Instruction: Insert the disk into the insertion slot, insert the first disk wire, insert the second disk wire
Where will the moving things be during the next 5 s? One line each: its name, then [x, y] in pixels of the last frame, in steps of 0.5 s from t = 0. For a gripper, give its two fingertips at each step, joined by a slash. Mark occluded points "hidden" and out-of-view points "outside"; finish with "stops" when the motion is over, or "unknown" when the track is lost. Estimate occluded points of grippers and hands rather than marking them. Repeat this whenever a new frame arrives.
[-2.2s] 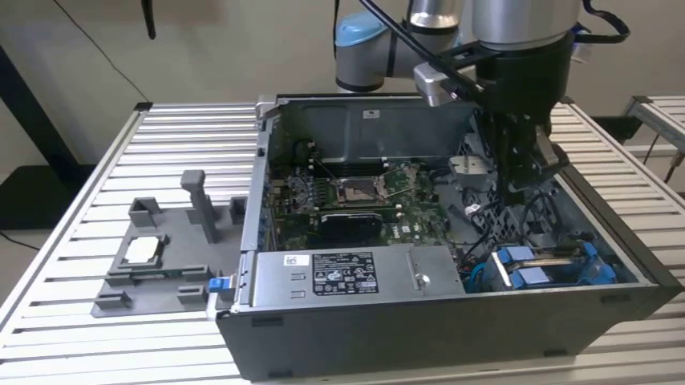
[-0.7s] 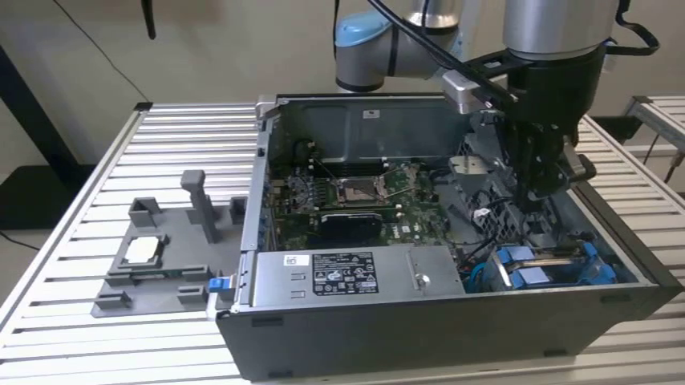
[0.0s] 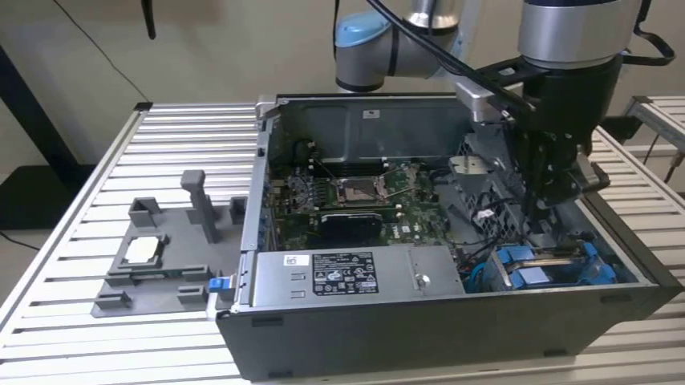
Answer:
gripper: [531, 213]/[534, 217] [536, 220]/[539, 223] [540, 226]/[543, 230] [541, 232]/[544, 236] [539, 231]/[542, 235] [536, 228]/[539, 232] [536, 228]/[539, 232] stops

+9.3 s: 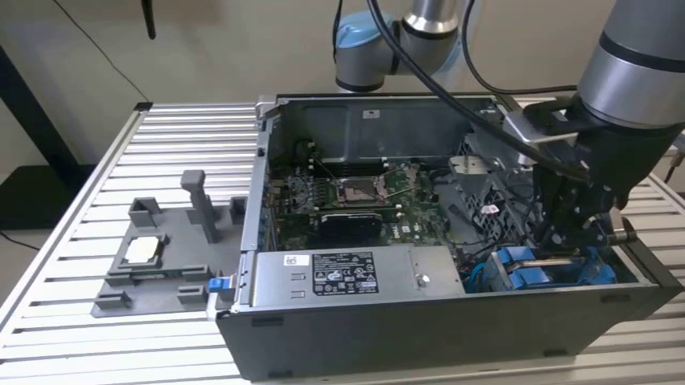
gripper: [543, 242]/[546, 246] [542, 243]/[545, 248] [542, 243]/[544, 248] [542, 244]/[544, 248] [540, 241]/[546, 251] [540, 238]/[547, 249] [542, 234]/[549, 245] [545, 230]/[551, 241] [547, 228]/[553, 238] [550, 223]/[557, 234] [551, 222]/[557, 232]

